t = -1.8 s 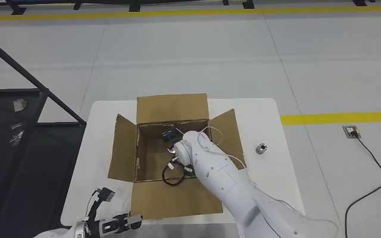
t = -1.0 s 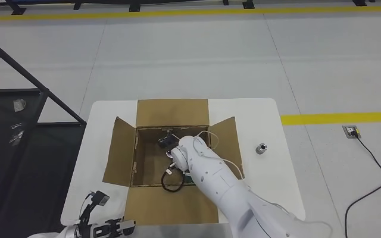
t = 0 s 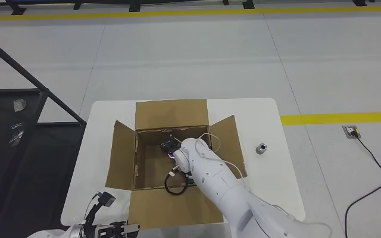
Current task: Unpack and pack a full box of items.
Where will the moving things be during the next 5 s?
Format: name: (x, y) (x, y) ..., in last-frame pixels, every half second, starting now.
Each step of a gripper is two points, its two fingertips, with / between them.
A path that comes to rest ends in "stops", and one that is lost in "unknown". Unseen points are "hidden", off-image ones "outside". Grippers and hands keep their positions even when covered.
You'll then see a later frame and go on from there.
brown cardboard box: (172, 159) (172, 161) (173, 156) (171, 150) stops
green-handled ratchet wrench: (182, 170) (182, 170) (179, 164) (174, 153) (173, 146) (174, 140) (175, 133) (259, 145) (279, 167) (273, 161) (271, 160)
robot's left gripper: (140, 226)/(140, 227) (142, 229)/(141, 229) (136, 220)/(136, 220) (132, 209)/(131, 209) (131, 205)/(129, 204) (129, 208)/(122, 205) (137, 211)/(136, 214) (142, 211)/(142, 215) (143, 212)/(144, 217) stops
robot's right gripper: (177, 170)/(184, 166) (178, 172)/(185, 167) (174, 163)/(174, 163) (163, 149)/(163, 148) (156, 136)/(157, 135) (153, 133)/(153, 132) (158, 131)/(159, 130) (263, 136)/(264, 136) (277, 162)/(278, 162) (271, 157)/(271, 157) (264, 157)/(275, 158)

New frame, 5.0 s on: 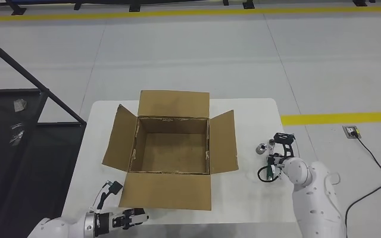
robot's left gripper: (143, 213)/(147, 217) (142, 209)/(144, 214) (140, 202)/(140, 205) (142, 215)/(141, 225) (144, 219)/(142, 230) (147, 220)/(146, 232) (147, 216)/(145, 228) (133, 205)/(130, 213) (134, 191)/(125, 190) (129, 183)/(129, 183) (121, 182)/(121, 181)
robot's right gripper: (264, 157)/(275, 158) (259, 134)/(286, 135) (226, 142)/(253, 130) (213, 141)/(233, 136) (201, 141)/(222, 137) (229, 137)/(252, 135) (247, 142)/(271, 145) (261, 140)/(287, 151) (263, 138)/(287, 148) (262, 139)/(285, 149) (259, 138)/(283, 147)

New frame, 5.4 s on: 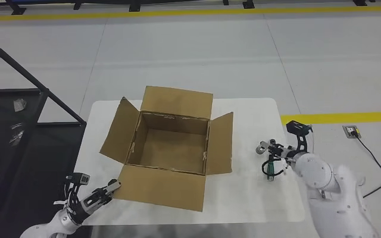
green-handled ratchet wrench: (271, 160) (271, 160) (271, 160) (271, 160) (271, 160) (271, 160) (271, 160) (274, 152) (248, 124) (212, 115) (183, 130)
robot's left gripper: (121, 182)/(121, 182) (128, 184)/(128, 184) (129, 189)/(119, 184) (128, 190)/(116, 185) (127, 191)/(116, 186) (126, 191)/(114, 187) (126, 192)/(114, 188) (125, 192)/(114, 188) (127, 192)/(116, 189) (116, 191)/(99, 191) (110, 194)/(90, 194)
robot's right gripper: (259, 142)/(288, 152) (260, 151)/(293, 158) (259, 154)/(292, 158) (261, 157)/(291, 158) (266, 157)/(281, 158) (266, 156)/(278, 157) (265, 156)/(275, 157) (272, 148)/(272, 148) (273, 113)/(275, 113) (195, 106)/(196, 105) (170, 133)/(170, 133)

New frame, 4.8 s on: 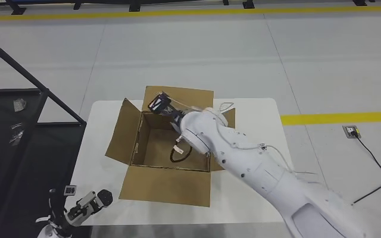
green-handled ratchet wrench: (183, 127) (182, 135) (182, 143) (182, 150) (184, 152) stops
robot's left gripper: (111, 193)/(91, 194) (112, 193)/(93, 193) (112, 193)/(92, 193) (112, 193)/(92, 193) (119, 193)/(101, 192) (132, 190)/(121, 189) (116, 188)/(100, 189) (94, 182)/(65, 190) stops
robot's right gripper: (173, 119)/(173, 118) (174, 144)/(174, 143) (176, 147)/(176, 147) (176, 147)/(176, 147) (171, 155)/(187, 139) (159, 147)/(182, 124) (151, 134)/(179, 108) (235, 126)/(279, 116) (250, 146)/(279, 144) (251, 148)/(266, 148) (252, 147)/(265, 148)

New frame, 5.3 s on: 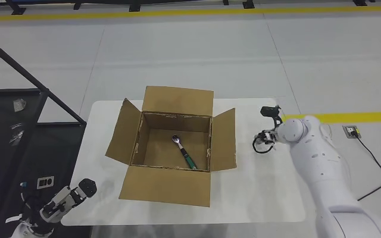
silver metal socket: (260, 139) (245, 98) hidden hidden hidden hidden hidden hidden hidden hidden (193, 145)
robot's left gripper: (94, 182)/(65, 190) (94, 182)/(65, 190) (94, 182)/(65, 190) (94, 182)/(65, 190) (94, 182)/(65, 190) (95, 181)/(66, 188) (95, 170)/(73, 174) (113, 158)/(102, 160) (118, 158)/(109, 160) (126, 155)/(120, 156) (138, 157)/(136, 157)
robot's right gripper: (255, 137)/(261, 138) (240, 98)/(249, 96) (182, 121)/(187, 115) (185, 146)/(190, 141) (188, 148)/(193, 143) (178, 153)/(199, 134) (164, 145)/(186, 123) (153, 141)/(176, 117) (151, 140)/(172, 115) (157, 141)/(183, 111) (178, 146)/(214, 116)

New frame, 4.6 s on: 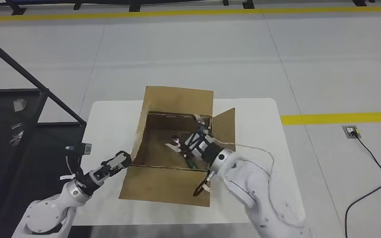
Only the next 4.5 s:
robot's left gripper: (128, 155)/(123, 156) (140, 157)/(140, 157) (145, 157)/(148, 157) (146, 158)/(152, 156) (147, 159)/(152, 157) (133, 154)/(130, 152) (103, 157)/(84, 146) (101, 156)/(85, 143) (114, 161)/(100, 142) (123, 166)/(110, 145)
robot's right gripper: (165, 148)/(194, 115) (179, 147)/(214, 116) (238, 135)/(259, 118) (221, 141)/(233, 131) (189, 143)/(199, 126) (169, 143)/(185, 133) (169, 146)/(185, 136) (167, 145)/(180, 136) (158, 141)/(171, 140) (154, 140)/(168, 141)

